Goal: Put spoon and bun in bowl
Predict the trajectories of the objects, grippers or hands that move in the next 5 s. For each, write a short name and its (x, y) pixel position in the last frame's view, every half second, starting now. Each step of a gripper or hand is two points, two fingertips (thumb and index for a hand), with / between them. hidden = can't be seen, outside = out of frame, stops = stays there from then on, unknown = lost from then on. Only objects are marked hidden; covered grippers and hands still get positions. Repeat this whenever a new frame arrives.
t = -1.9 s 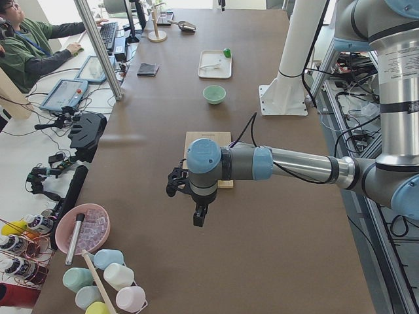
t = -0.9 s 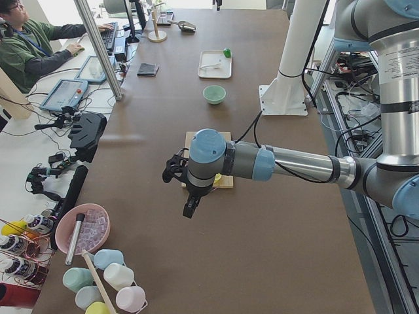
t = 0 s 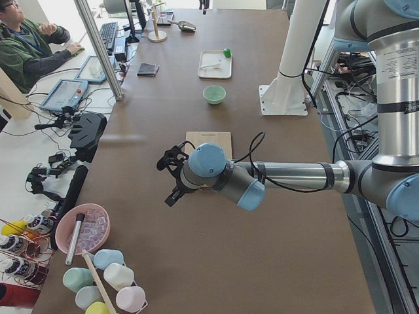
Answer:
white spoon: (212, 65) (212, 65) (212, 65) (212, 65) (212, 65) (212, 72) (213, 82) (213, 92) (209, 94) stops
human hand on the left: (79, 45)/(83, 47) (82, 37)/(87, 39) (87, 44)/(91, 45) (92, 51)/(96, 52) stops
human hand on the right: (43, 27)/(40, 29) (100, 24)/(106, 21) (101, 26)/(107, 23) (101, 27)/(109, 24) (101, 27)/(109, 24) (101, 27)/(109, 24) (101, 27)/(109, 24) (101, 27)/(109, 24) (101, 27)/(109, 24) (101, 27)/(109, 23) (100, 27)/(104, 25)
robot's left gripper: (173, 198)/(189, 180) (181, 189)/(195, 170) (184, 186)/(197, 167) (184, 186)/(197, 167) (184, 186)/(197, 167) (184, 186)/(197, 167) (184, 186)/(197, 167) (184, 185)/(197, 167) (186, 180)/(198, 161) (192, 162)/(202, 146) (198, 156)/(207, 144)
robot's right gripper: (203, 16)/(199, 12) (202, 37)/(200, 32) (209, 61)/(208, 54) (211, 68)/(209, 62) (208, 69)/(207, 65) (205, 69)/(205, 68) (204, 81)/(204, 80) (206, 90)/(208, 88) (201, 85)/(205, 78) (198, 62)/(199, 55) (196, 43)/(195, 36)

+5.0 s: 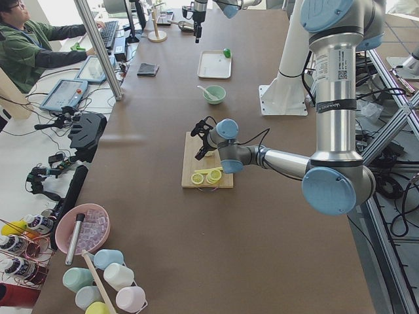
white bun: (203, 143) (203, 143) (205, 133) (209, 106) (215, 96) stops
human hand on the left: (92, 51)/(96, 52) (86, 47)/(91, 48) (82, 45)/(86, 46) (81, 46)/(85, 47) stops
human hand on the right: (100, 27)/(104, 26) (68, 29)/(68, 30) (48, 30)/(45, 32) outside outside outside outside outside outside outside outside
robot's left gripper: (198, 156)/(207, 144) (201, 154)/(208, 147) (200, 131)/(202, 128) (208, 101)/(209, 99) (214, 85)/(215, 84) (212, 92)/(216, 80) (194, 113)/(200, 99) (180, 150)/(189, 135) (166, 183)/(179, 166) (178, 233)/(193, 213) (185, 249)/(194, 225)
robot's right gripper: (196, 43)/(194, 36) (196, 42)/(194, 35) (196, 42)/(193, 35) (196, 42)/(193, 35) (196, 42)/(193, 35) (196, 42)/(193, 35) (194, 35)/(192, 28) (198, 17)/(195, 11) (209, 4)/outside (213, 5)/outside (213, 3)/outside

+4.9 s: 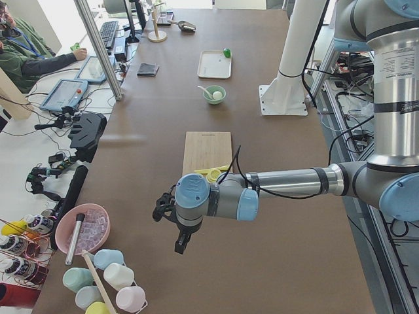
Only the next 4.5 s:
robot's left gripper: (183, 248)/(194, 224) (192, 249)/(199, 225) (193, 240)/(196, 215) (194, 232)/(198, 208) stops

